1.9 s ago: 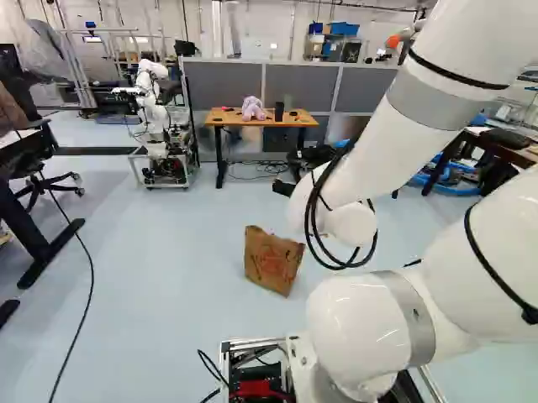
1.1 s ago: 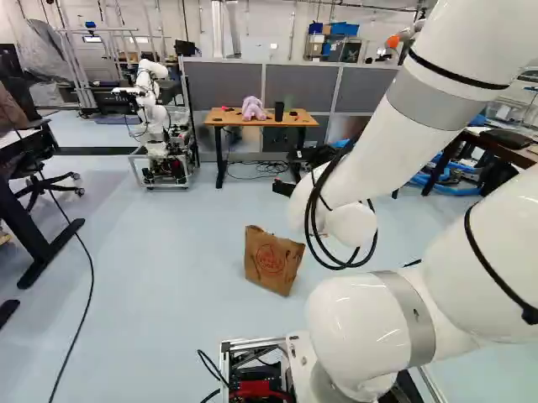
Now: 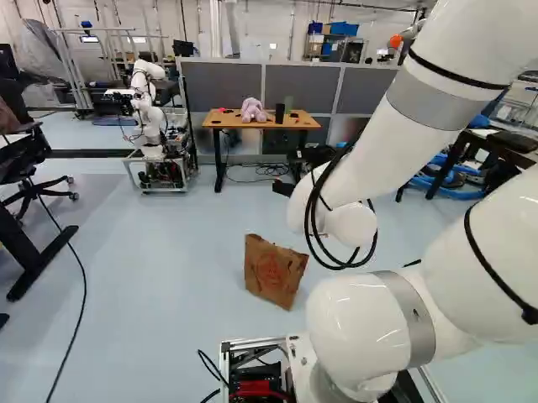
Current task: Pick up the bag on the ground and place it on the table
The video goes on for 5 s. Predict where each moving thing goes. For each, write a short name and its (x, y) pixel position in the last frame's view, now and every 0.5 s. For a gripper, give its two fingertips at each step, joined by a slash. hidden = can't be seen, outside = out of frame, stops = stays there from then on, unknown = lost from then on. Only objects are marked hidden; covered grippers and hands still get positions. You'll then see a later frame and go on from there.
robot's right gripper: (279, 182)/(316, 181) (279, 182)/(316, 181) (278, 185)/(313, 184) (274, 188)/(308, 186) (271, 193)/(303, 191) (269, 201)/(299, 199) (266, 211)/(296, 208) (266, 219)/(294, 216) (265, 224)/(293, 222) (265, 231)/(292, 226) (266, 240)/(289, 229)

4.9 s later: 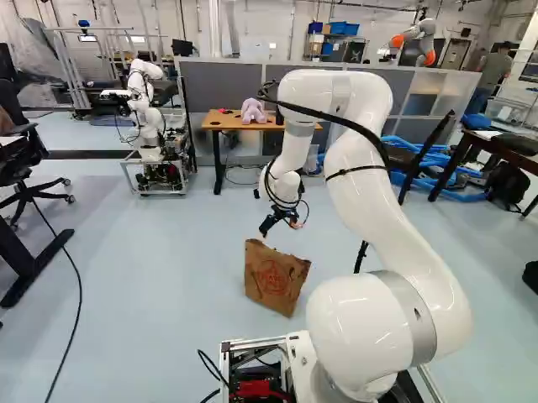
robot's right gripper: (266, 238)/(290, 228) (268, 246)/(287, 231) (270, 253)/(283, 234) (271, 259)/(281, 238) (271, 264)/(280, 243) (270, 269)/(280, 248) (270, 273)/(279, 252) (270, 277)/(279, 257) (270, 278)/(279, 257) (273, 272)/(275, 267) (274, 269)/(274, 268)

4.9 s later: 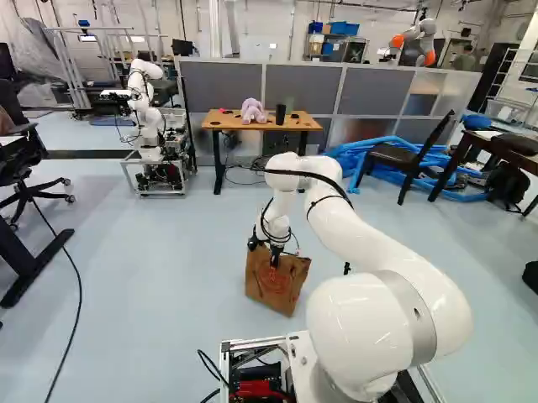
brown Trader Joe's paper bag: (277, 278) (277, 273) (277, 268) (278, 263) (278, 259) (278, 255) (279, 250) (278, 244) (278, 240) (278, 234) (278, 228)
robot's right gripper: (274, 269)/(274, 269) (274, 265)/(275, 265) (275, 261)/(275, 260) (275, 256)/(275, 256) (276, 252)/(276, 251) (276, 247)/(277, 246) (277, 242)/(277, 241) (277, 236)/(278, 236) (278, 231)/(279, 231) (278, 225)/(279, 225) (279, 218)/(280, 218)

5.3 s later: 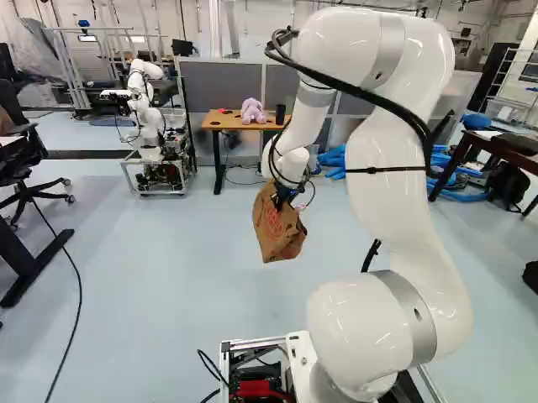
brown Trader Joe's paper bag: (278, 223) (279, 217) (280, 212) (281, 208) (283, 204) (285, 200) (286, 197) (288, 193) (290, 188) (292, 182) (293, 175)
robot's right gripper: (279, 214)/(280, 214) (279, 208)/(280, 207) (280, 203)/(281, 202) (281, 198)/(282, 198) (282, 195)/(283, 195) (283, 191)/(284, 190) (285, 186)/(286, 186) (286, 181)/(287, 181) (288, 175)/(289, 175) (289, 168)/(290, 168) (290, 160)/(291, 160)

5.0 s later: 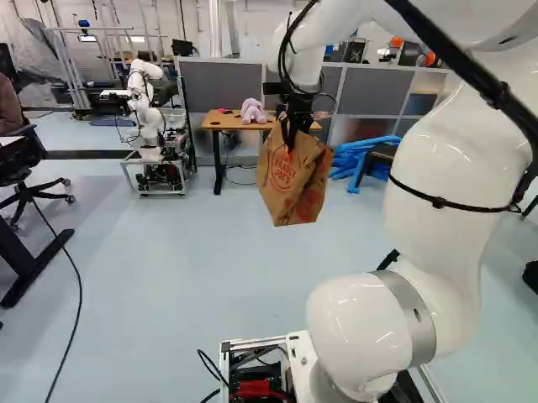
brown Trader Joe's paper bag: (293, 175) (295, 167) (296, 158) (298, 150) stops
robot's right gripper: (290, 160)/(291, 160) (291, 151)/(293, 151) (293, 142)/(294, 142) (294, 133)/(295, 133) stops

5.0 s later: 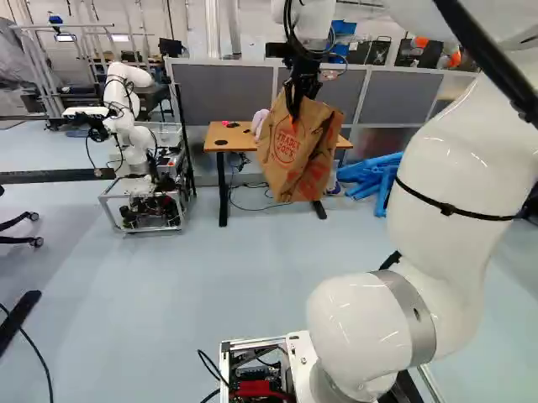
brown Trader Joe's paper bag: (298, 149) (298, 149) (298, 149) (298, 149) (298, 149) (298, 149) (298, 149) (296, 147) (289, 146) (282, 144) (275, 145)
robot's right gripper: (294, 132)/(295, 132) (294, 132)/(295, 132) (294, 132)/(295, 132) (294, 132)/(295, 132) (294, 132)/(295, 132) (294, 132)/(295, 132) (294, 132)/(295, 132) (292, 131)/(293, 130) (287, 128)/(288, 128) (278, 124)/(279, 124) (273, 130)/(274, 130)

